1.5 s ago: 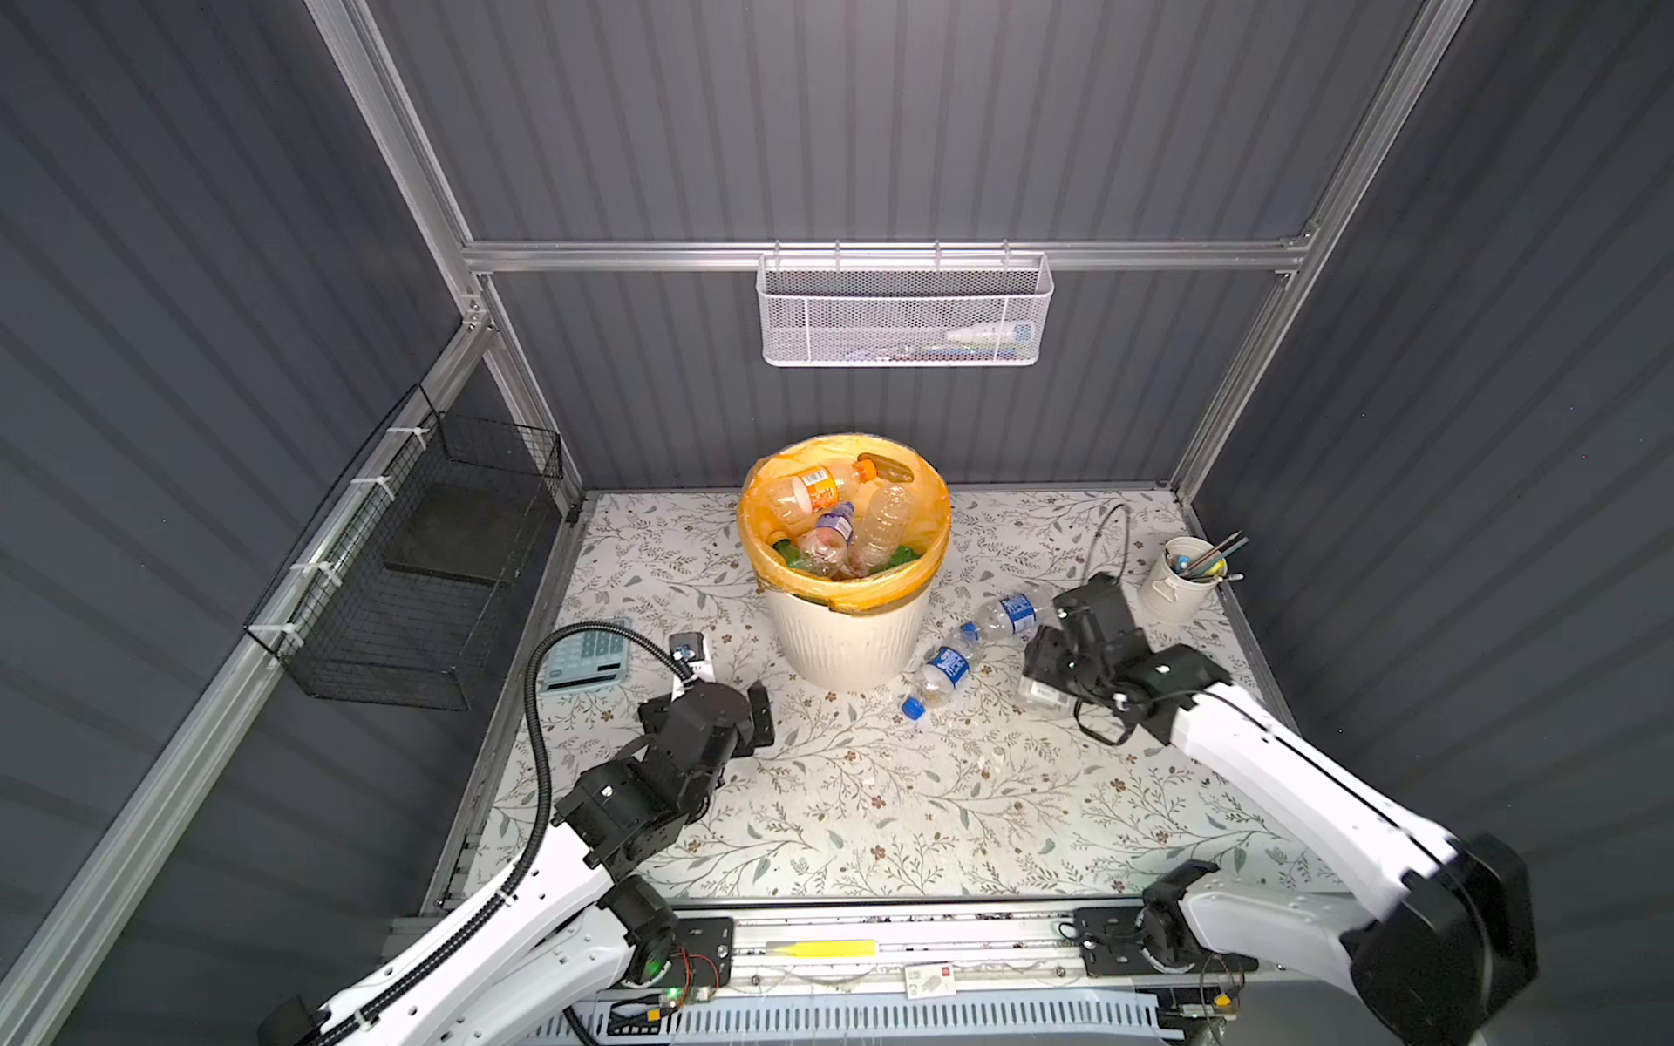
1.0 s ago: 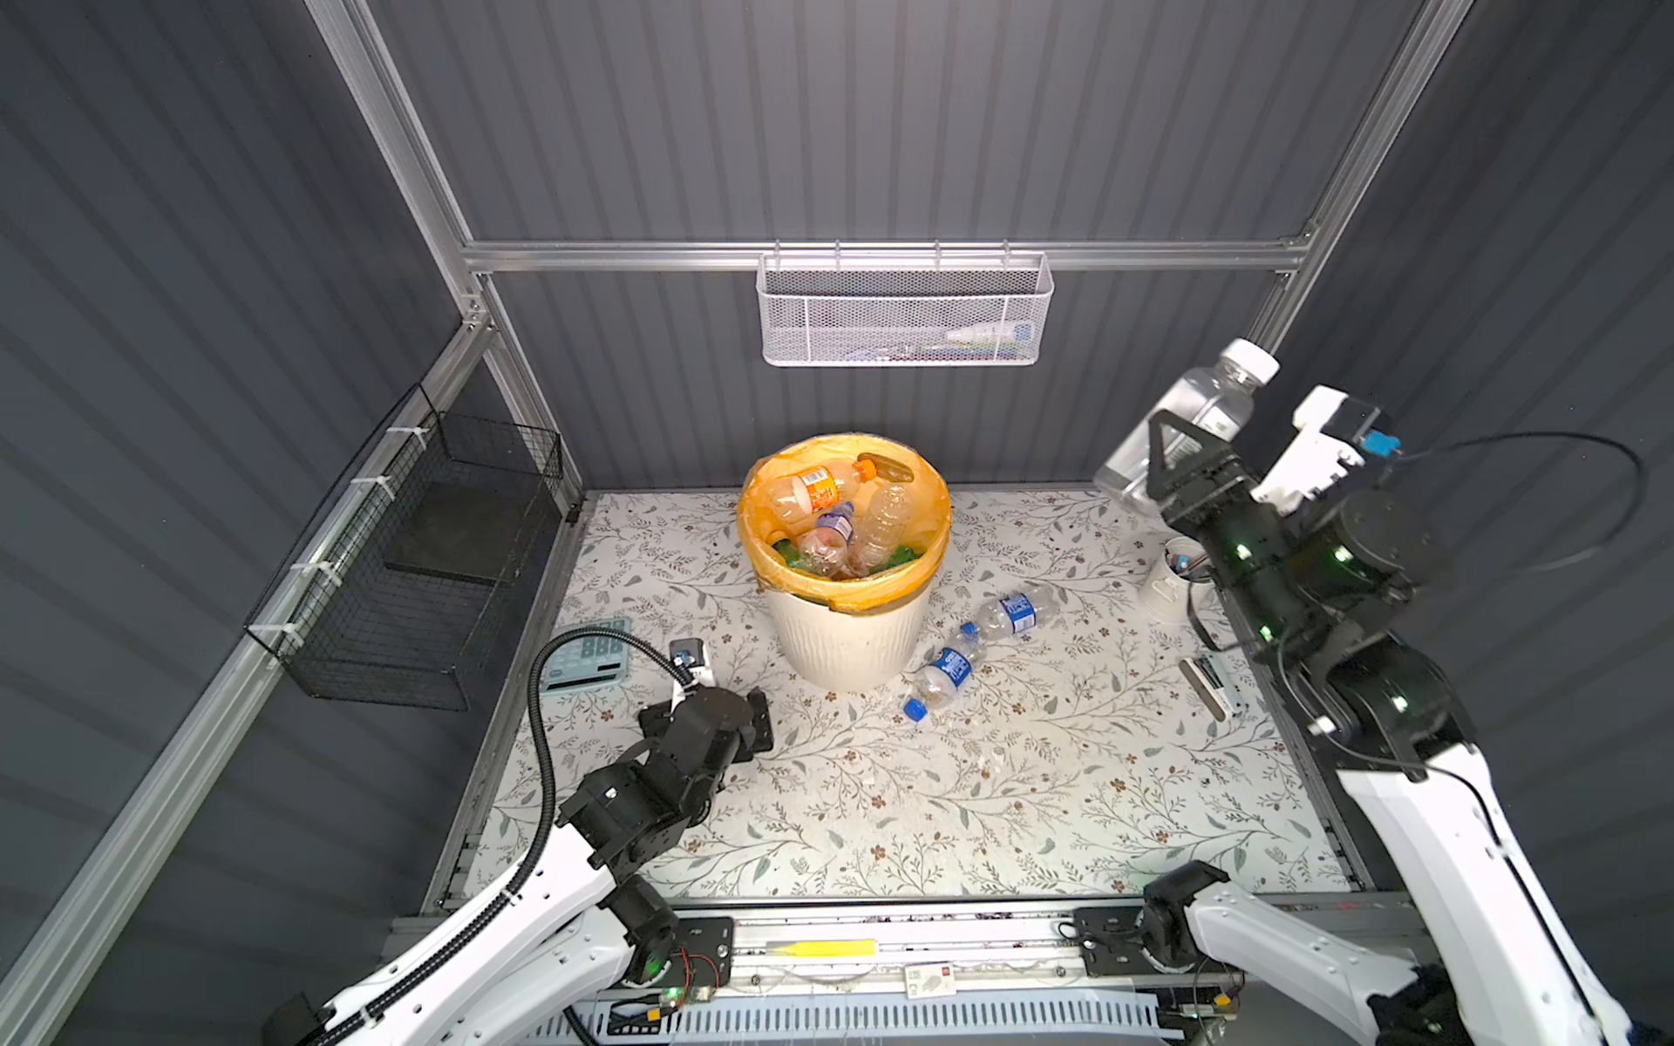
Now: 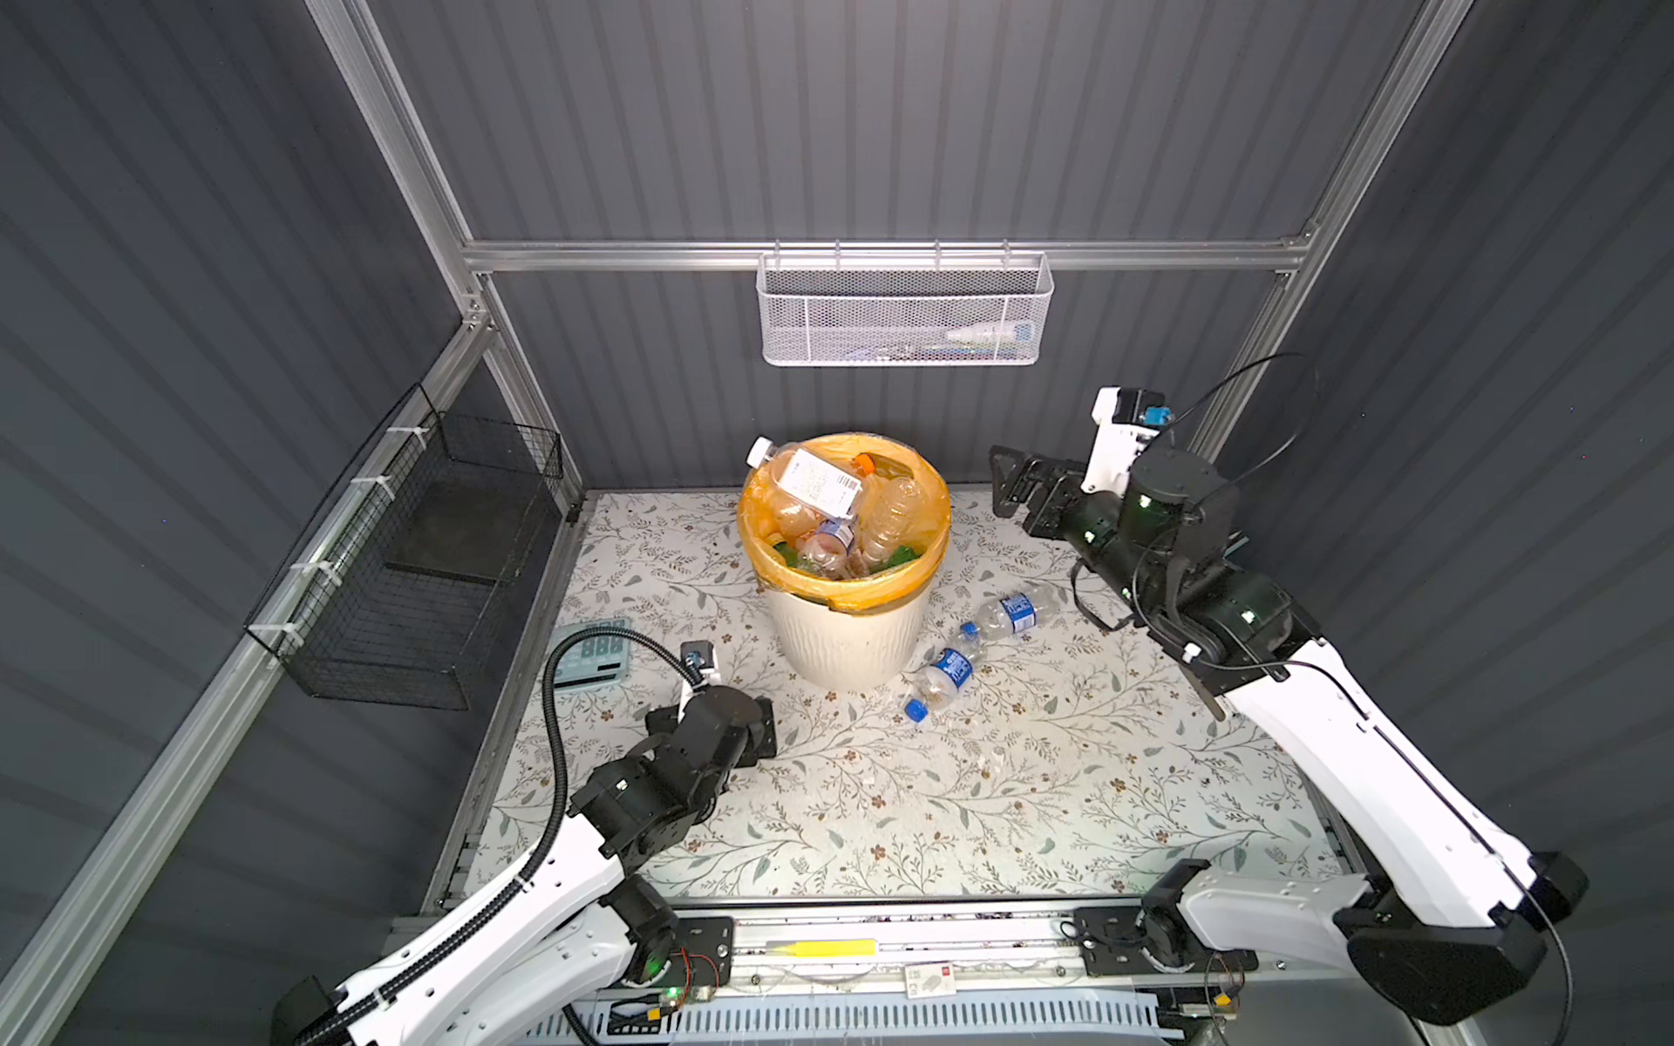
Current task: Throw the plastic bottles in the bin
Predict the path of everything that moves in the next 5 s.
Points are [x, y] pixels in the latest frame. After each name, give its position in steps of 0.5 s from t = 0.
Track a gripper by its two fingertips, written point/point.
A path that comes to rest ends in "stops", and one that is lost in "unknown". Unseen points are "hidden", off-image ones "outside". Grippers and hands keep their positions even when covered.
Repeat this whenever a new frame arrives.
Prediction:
clear bottle with blue cap: [939, 680] [939, 680] [942, 683] [965, 685] [1112, 442] [908, 525] [867, 536] [837, 541] stops
clear bottle with blue cap: [1002, 620] [1002, 620] hidden hidden [1002, 620] [1002, 620] [1002, 620] [1002, 620] [1002, 620] [1010, 628] [1047, 562]
robot's right gripper: [994, 453]/[1062, 465] [1023, 581]/[1077, 614] [949, 646]/[997, 678] [956, 653]/[982, 668] [1089, 416]/[1119, 430] [859, 460]/[918, 459] [1015, 415]/[1091, 427] [1030, 554]/[1089, 579] [1005, 596]/[1055, 627] [1003, 605]/[1049, 630] [1016, 590]/[1042, 601]

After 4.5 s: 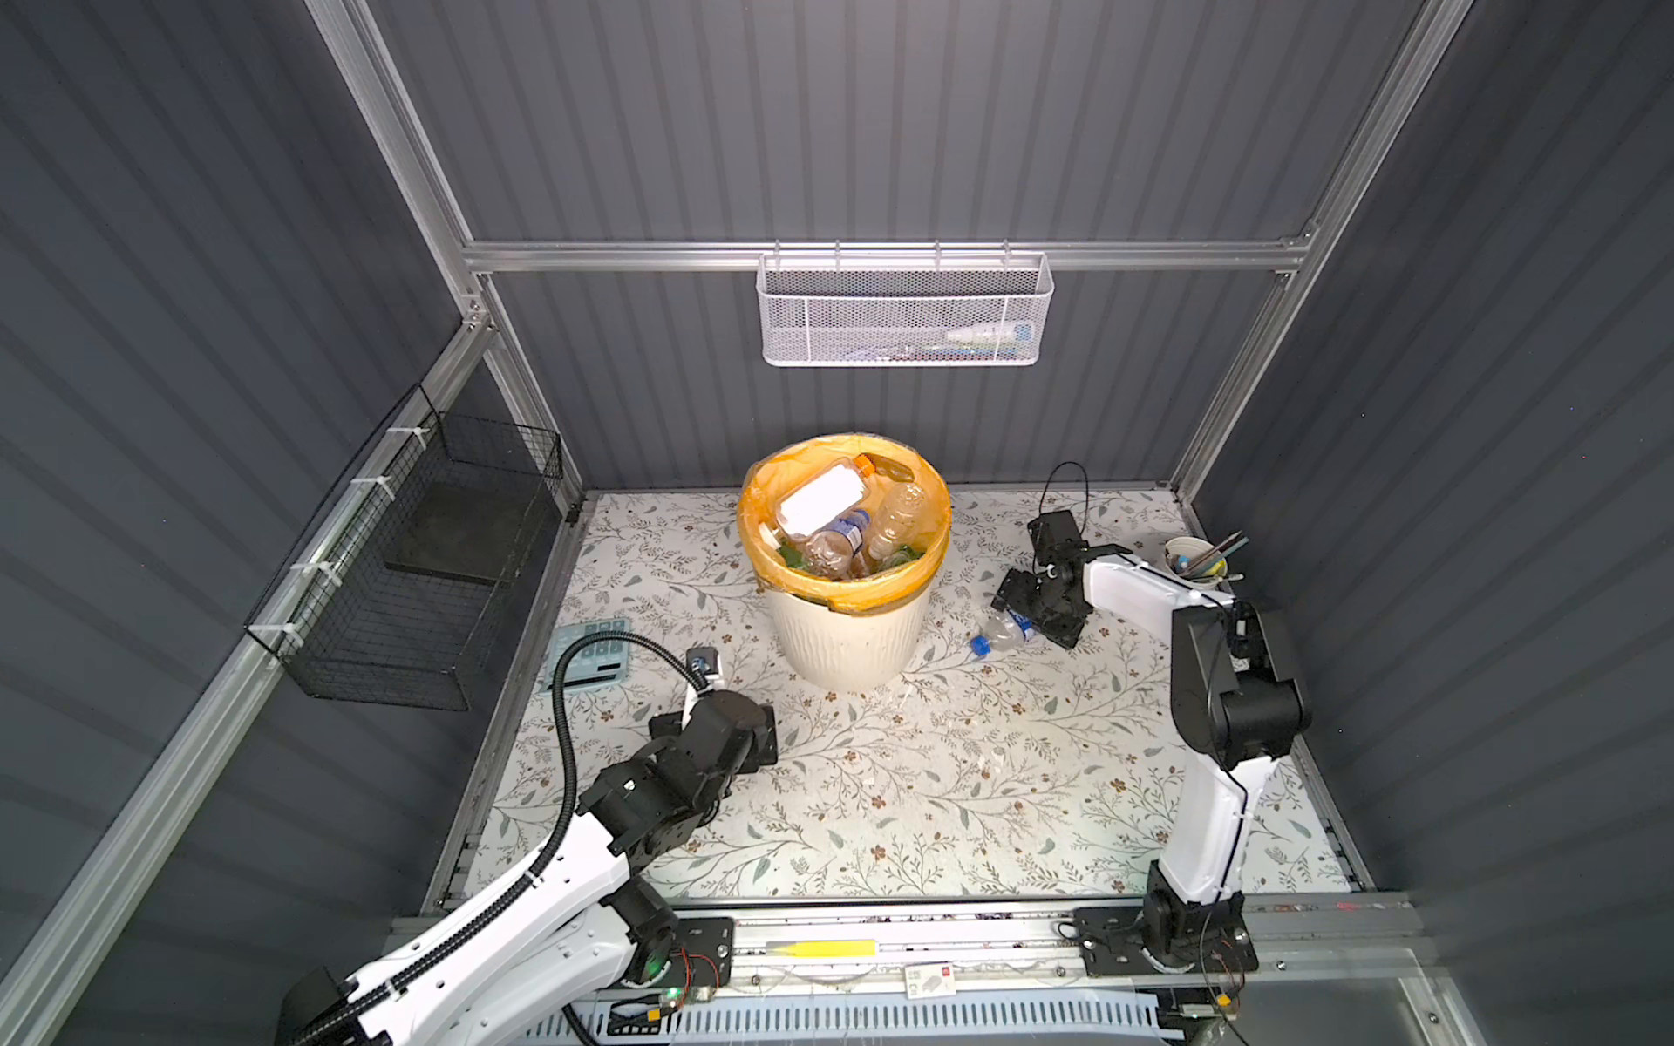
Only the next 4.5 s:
clear bottle with blue cap: [1010, 628] [1047, 562] [1149, 430] [890, 508] [849, 544] stops
robot's left gripper: [690, 715]/[763, 710] [690, 715]/[763, 710] [690, 715]/[763, 710] [687, 716]/[761, 708] [690, 720]/[763, 713] [690, 715]/[763, 707] [670, 692]/[744, 681] [628, 676]/[698, 658] [636, 657]/[700, 649] [638, 633]/[700, 625]
robot's right gripper: [1003, 605]/[1049, 630] [1016, 590]/[1042, 601] [1127, 414]/[1155, 431] [891, 436]/[939, 444] [1038, 423]/[1109, 433] [1094, 600]/[1165, 611] [1102, 640]/[1169, 649] [1088, 619]/[1152, 621] stops

